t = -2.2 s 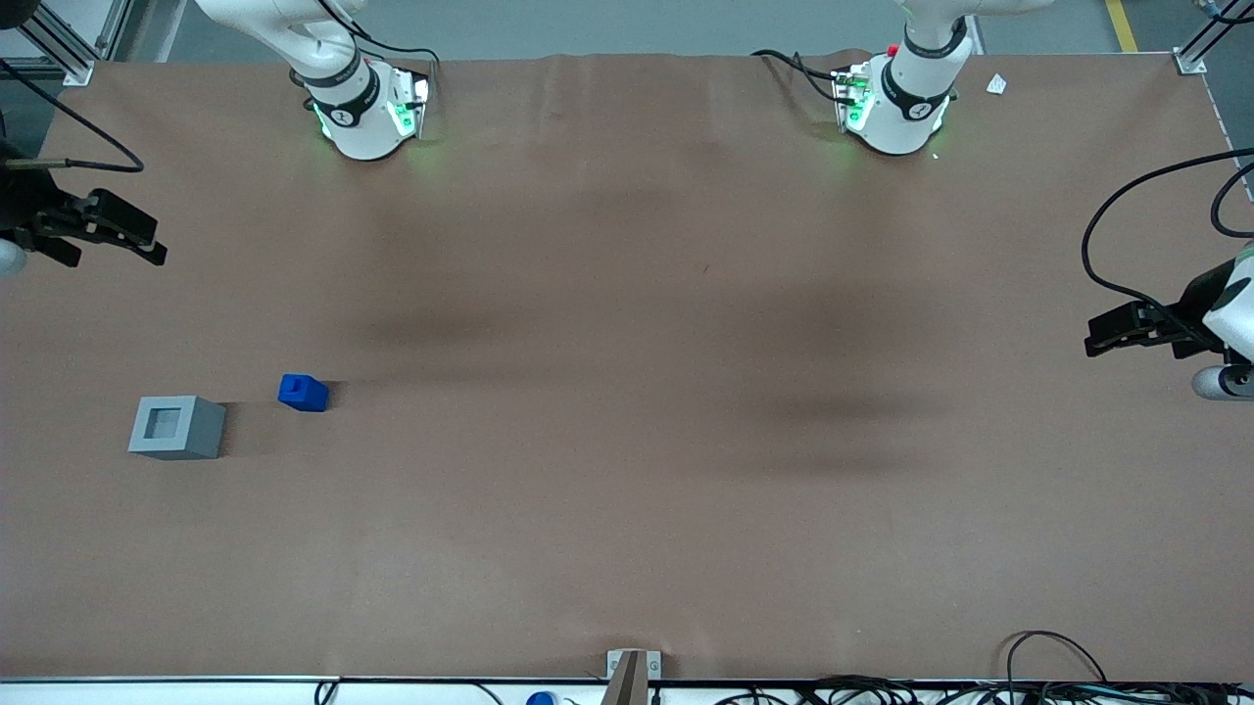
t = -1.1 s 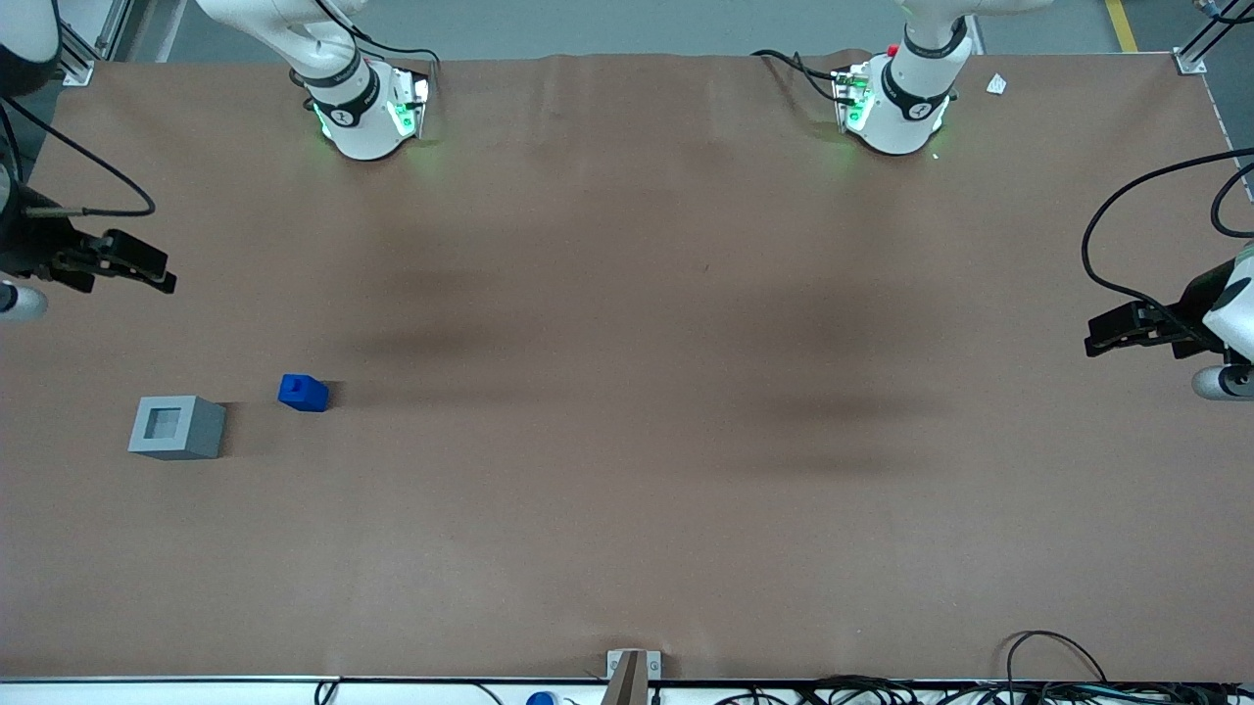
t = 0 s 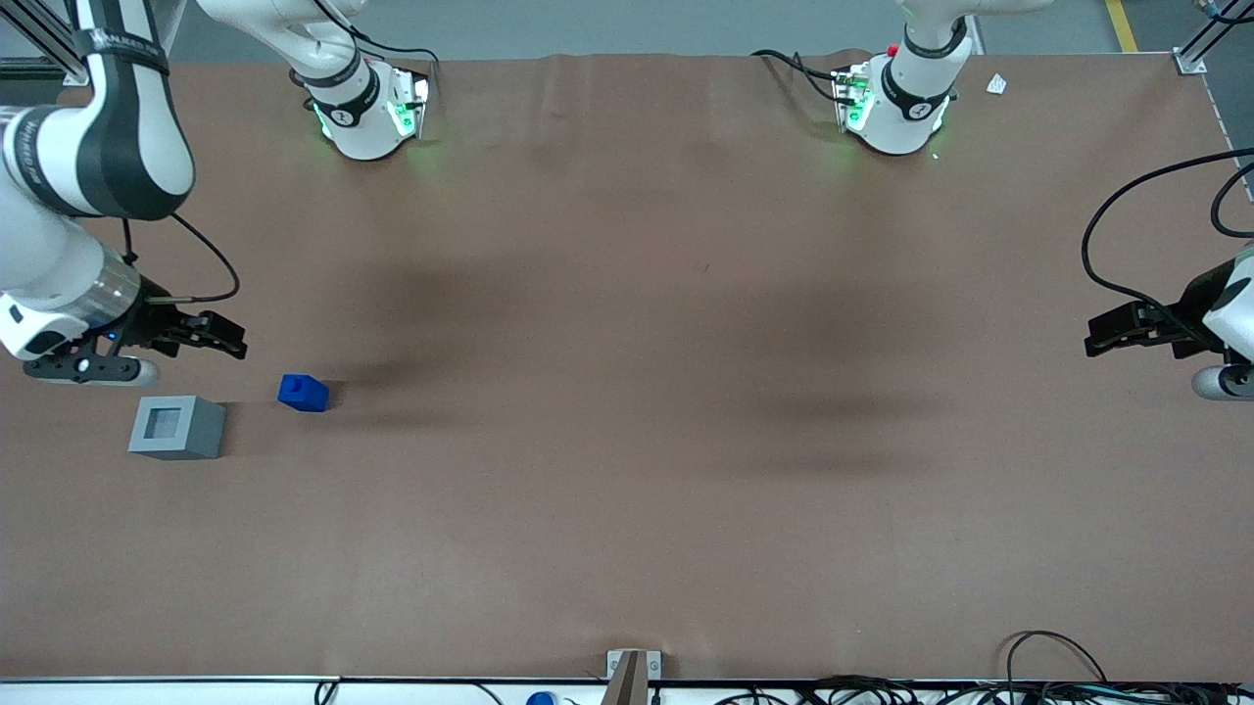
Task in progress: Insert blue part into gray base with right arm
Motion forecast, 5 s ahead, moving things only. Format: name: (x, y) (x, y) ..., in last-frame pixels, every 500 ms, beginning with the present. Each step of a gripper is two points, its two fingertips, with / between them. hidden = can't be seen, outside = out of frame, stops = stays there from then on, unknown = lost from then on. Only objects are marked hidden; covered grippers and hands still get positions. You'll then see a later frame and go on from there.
blue part: (304, 394) (304, 394) (304, 394) (304, 394) (304, 394) (303, 394) (281, 392) (258, 390) (209, 392) (167, 394) (146, 405)
gripper: (179, 351)/(241, 353) (211, 365)/(269, 367) (228, 382)/(284, 385) (249, 386)/(300, 389) (268, 388)/(311, 391) (282, 391)/(310, 392) (278, 387)/(306, 388) (242, 386)/(271, 388) (182, 387)/(213, 389) (141, 389)/(172, 390) (118, 403)/(149, 405)

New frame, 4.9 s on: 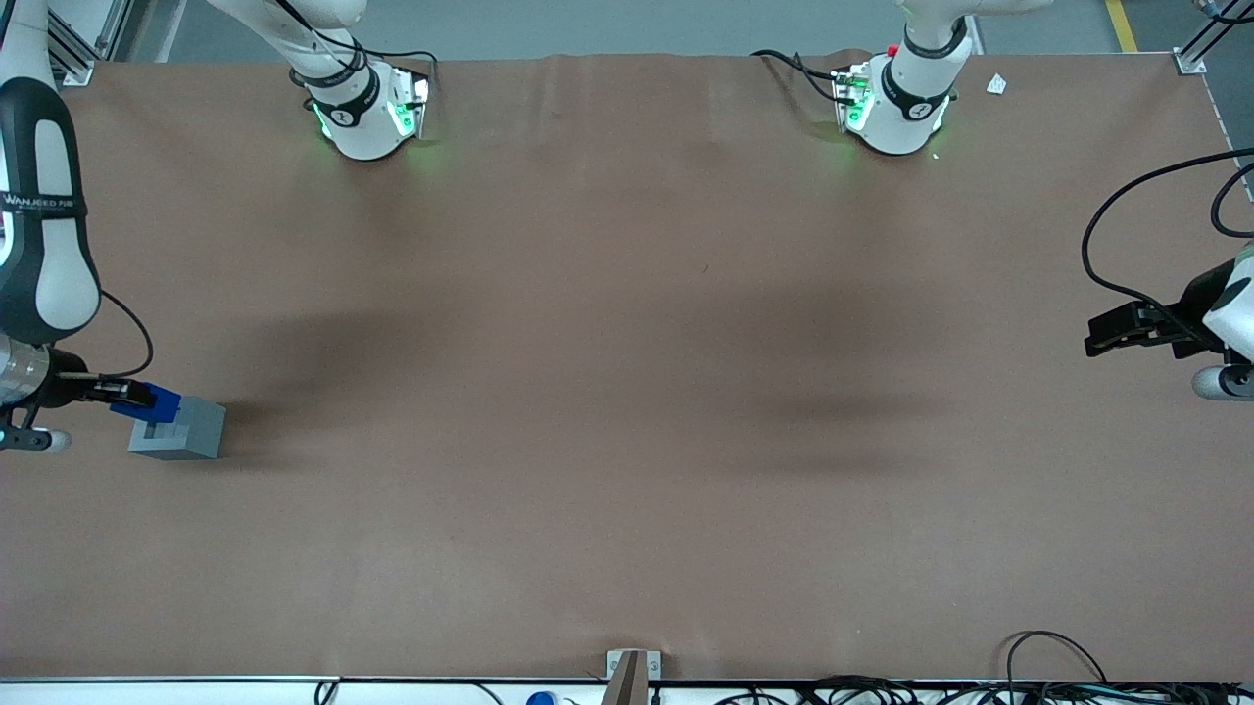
gripper: (122, 399)/(153, 402) (113, 415)/(144, 417) (116, 417)/(147, 419) (119, 417)/(149, 418) (120, 417)/(151, 417) (124, 417)/(154, 417) (123, 417)/(153, 417) (126, 416)/(156, 416) (112, 418)/(164, 418) (104, 412)/(162, 411) (56, 361)/(123, 360)

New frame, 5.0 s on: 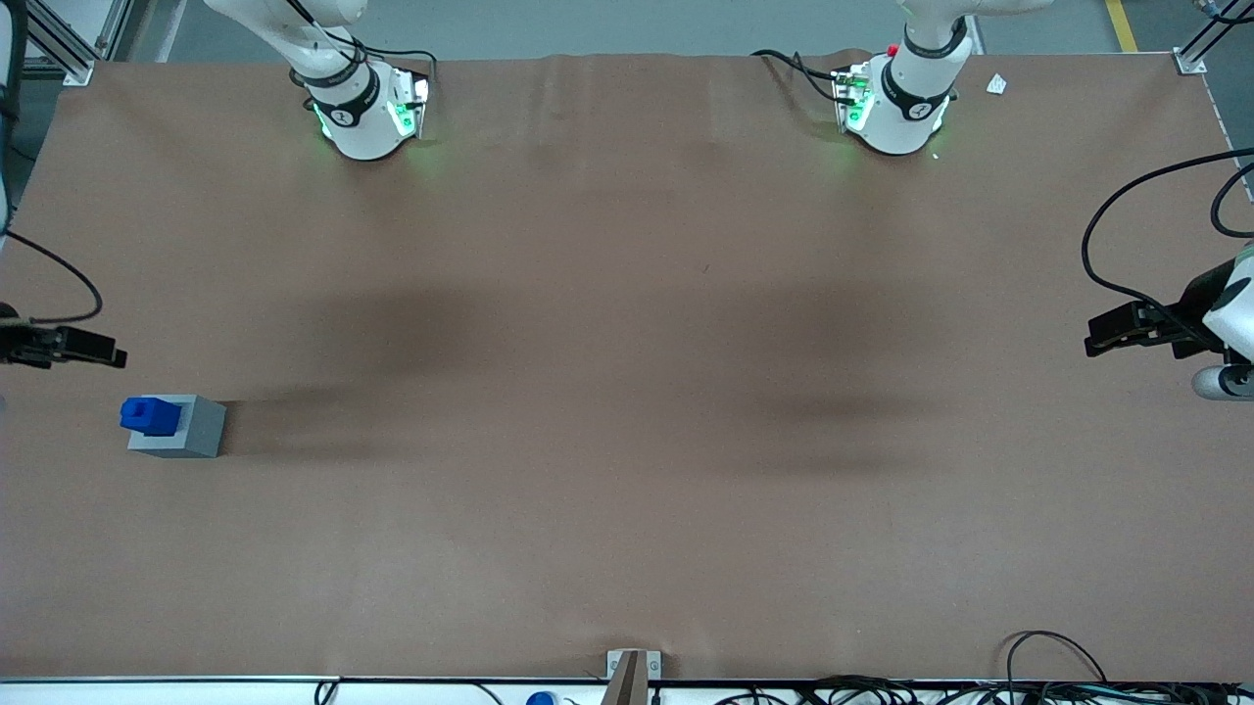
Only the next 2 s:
gripper: (58, 363)/(125, 363) (50, 306)/(124, 308) (75, 257)/(152, 254) (80, 210)/(156, 206) (89, 220)/(164, 216)

